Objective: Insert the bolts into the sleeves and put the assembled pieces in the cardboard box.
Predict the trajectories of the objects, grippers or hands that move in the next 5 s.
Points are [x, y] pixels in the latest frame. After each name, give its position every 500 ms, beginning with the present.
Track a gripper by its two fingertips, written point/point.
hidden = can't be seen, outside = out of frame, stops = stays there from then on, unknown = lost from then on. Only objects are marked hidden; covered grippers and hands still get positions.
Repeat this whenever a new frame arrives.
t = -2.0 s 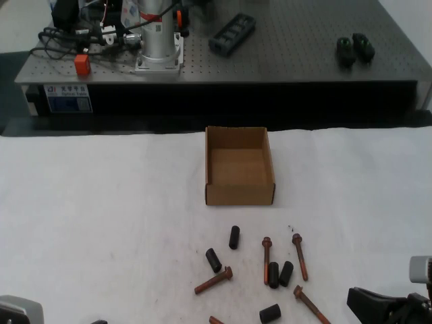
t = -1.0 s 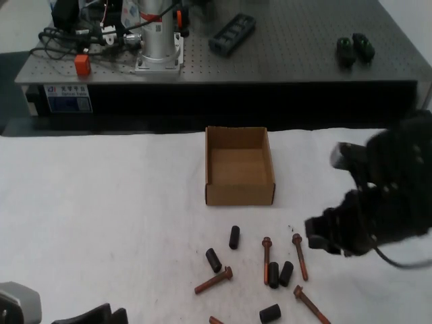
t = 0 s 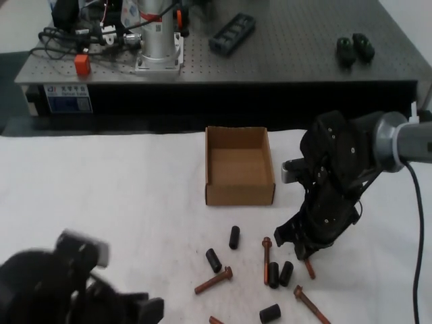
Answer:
copper bolt: [304, 256] [331, 250] [357, 244] [361, 254] [362, 256] [336, 225] [277, 107] [267, 110] [265, 120] [263, 133] [260, 146]
black sleeve: [234, 238] [234, 238] [234, 238] [235, 238] [236, 238] [250, 220] [257, 186] [259, 167] [258, 162] [258, 158] [258, 154]
left gripper: [144, 298]/[160, 308] [176, 254]/[193, 263] [208, 210]/[226, 217] [224, 234]/[240, 240] [232, 248]/[240, 249] [246, 229]/[254, 228] [259, 182]/[263, 192] [263, 165]/[267, 175] [262, 160]/[265, 169] [259, 157]/[264, 164] [256, 154]/[263, 158]
right gripper: [300, 257]/[308, 254] [325, 248]/[334, 245] [350, 238]/[361, 236] [355, 250]/[365, 247] [355, 251]/[366, 248] [329, 220]/[335, 212] [273, 103]/[278, 95] [263, 104]/[268, 95] [260, 114]/[265, 104] [289, 156]/[293, 146] [326, 206]/[328, 195]

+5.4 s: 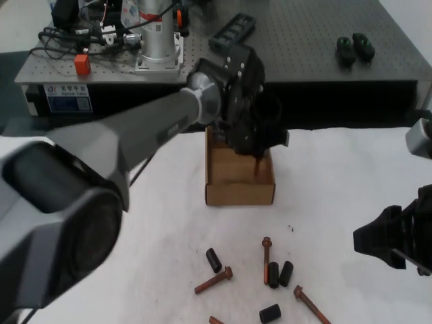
copper bolt: [259, 157] [260, 162] [262, 166] [263, 169] [263, 169] [263, 169] hidden [263, 169] stops
black sleeve: [259, 151] [260, 157] [261, 163] [262, 166] [262, 166] [262, 166] hidden [262, 166] stops
copper bolt: [312, 306] [312, 306] [313, 307] [316, 303] [338, 294] [380, 286] [378, 276] [317, 181] [258, 131] [254, 138] [265, 124]
black sleeve: [270, 314] [270, 314] [270, 314] [270, 314] [270, 314] hidden [282, 278] [264, 234] [253, 200] [248, 191] [243, 201]
left gripper: [254, 151]/[262, 153] [239, 140]/[251, 142] [224, 129]/[241, 130] [221, 158]/[240, 161] [237, 236]/[253, 241] [256, 298]/[269, 300] [274, 300]/[284, 302] [265, 241]/[271, 247] [257, 207]/[261, 217] [252, 196]/[257, 206] [247, 207]/[252, 216]
right gripper: [356, 245]/[356, 234] [335, 272]/[343, 262] [315, 298]/[330, 291] [308, 307]/[323, 302] [330, 293]/[339, 287] [366, 281]/[372, 272] [366, 268]/[372, 258] [311, 172]/[317, 162] [252, 122]/[259, 110] [252, 130]/[258, 119] [263, 115]/[269, 104]

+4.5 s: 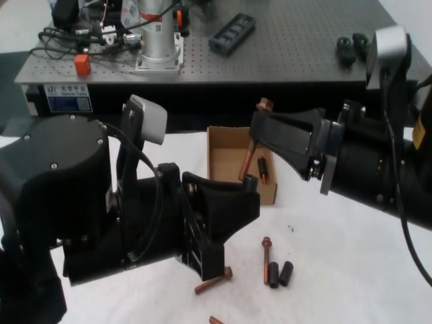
copper bolt: [254, 138] [265, 124] [258, 158] [249, 198] [216, 145] [230, 120] [245, 138] [251, 155] [254, 167] stops
black sleeve: [248, 191] [243, 201] [245, 204] [246, 204] [215, 139] [231, 115] [245, 133] [251, 150] [252, 161] stops
left gripper: [252, 196]/[257, 206] [247, 207]/[252, 216] [249, 210]/[254, 219] [250, 209]/[255, 219] [217, 143]/[224, 150] [230, 115]/[237, 120] [241, 134]/[250, 137] [238, 147]/[254, 146] [226, 150]/[256, 145] [164, 62]/[175, 72] [130, 126]/[140, 136]
right gripper: [252, 130]/[258, 119] [263, 115]/[269, 104] [257, 146]/[262, 135] [253, 172]/[256, 159] [308, 167]/[310, 154] [332, 183]/[333, 171] [343, 225]/[344, 215] [338, 236]/[339, 219] [323, 221]/[325, 194] [288, 251]/[309, 252] [279, 282]/[299, 273]

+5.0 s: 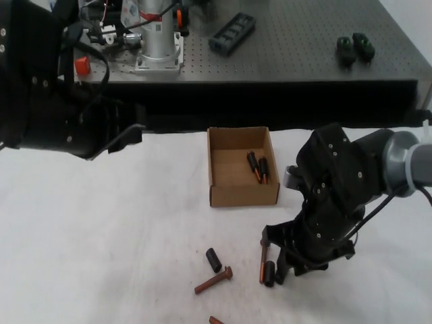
copper bolt: [219, 322] [219, 322] [219, 322] [219, 322] hidden hidden hidden [259, 146] [263, 138] [268, 128] [271, 169]
black sleeve: [286, 272] [286, 272] [298, 273] [348, 284] [360, 307] [355, 303] [331, 280] [307, 258] [286, 222] [267, 184] [271, 157]
left gripper: [130, 126]/[140, 136] [134, 130]/[144, 141] [165, 179]/[177, 188] [209, 316]/[221, 314] [210, 323]/[226, 323] [225, 308]/[233, 309] [241, 230]/[248, 233] [256, 151]/[262, 157] [264, 125]/[269, 133] [269, 113]/[275, 122] [267, 113]/[287, 120]
right gripper: [279, 282]/[299, 273] [277, 279]/[292, 277] [291, 281]/[302, 280] [340, 291]/[351, 288] [351, 313]/[361, 308] [346, 309]/[356, 303] [323, 287]/[331, 279] [300, 266]/[305, 256] [280, 231]/[284, 221] [260, 194]/[265, 184] [265, 165]/[271, 155]

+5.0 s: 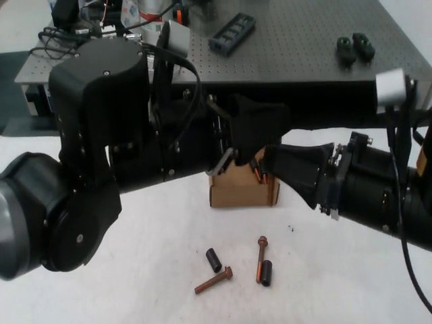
copper bolt: [271, 169] [261, 140] [245, 158] [246, 163] [247, 169] [247, 169] [247, 169] [247, 169] hidden hidden hidden
black sleeve: [271, 157] [260, 133] [244, 153] [245, 158] [246, 164] [246, 164] [246, 164] [246, 164] hidden hidden hidden
copper bolt: [261, 259] [261, 259] [261, 259] [261, 259] [261, 259] [261, 259] [263, 257] [341, 223] [391, 222] [414, 235] [423, 237]
black sleeve: [267, 273] [267, 273] [267, 273] [267, 273] [267, 273] [267, 273] [294, 275] [296, 275] stops
left gripper: [267, 113]/[287, 120] [189, 168]/[198, 174] [174, 214]/[184, 221] [174, 214]/[184, 221] [174, 214]/[184, 221] [175, 215]/[184, 221] [170, 215]/[188, 222] [200, 220]/[219, 223] [246, 235]/[270, 238] [283, 254]/[311, 259] [292, 270]/[312, 274]
right gripper: [265, 165]/[271, 155] [253, 137]/[260, 132] [240, 157]/[248, 155] [252, 187]/[267, 184] [263, 217]/[286, 213] [254, 258]/[275, 257] [258, 256]/[267, 253] [335, 217]/[345, 215] [384, 214]/[395, 212] [406, 226]/[417, 225] [415, 225]/[425, 224]

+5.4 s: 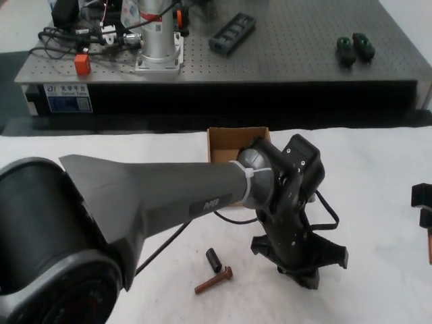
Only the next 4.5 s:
copper bolt: [430, 238] [343, 141] [303, 109] [293, 120] [288, 127] [283, 140] [265, 152] [233, 129] [241, 154] [228, 174]
black sleeve: [301, 274] [299, 222] [294, 196] [287, 189] [284, 181] [281, 166] [264, 143] [234, 122] [242, 149] [228, 170]
left gripper: [299, 283]/[314, 287] [297, 229]/[306, 236] [292, 204]/[299, 212] [286, 198]/[293, 206] [284, 190]/[290, 198] [280, 175]/[287, 182] [263, 149]/[271, 156] [230, 124]/[238, 127] [236, 148]/[247, 149] [228, 153]/[248, 151]
right gripper: [422, 225]/[431, 224] [337, 131]/[344, 124] [297, 100]/[303, 90] [287, 110]/[292, 99] [281, 117]/[286, 106] [279, 123]/[283, 111] [293, 136]/[295, 123] [361, 151]/[364, 140] [363, 154]/[365, 143] [363, 160]/[366, 148]

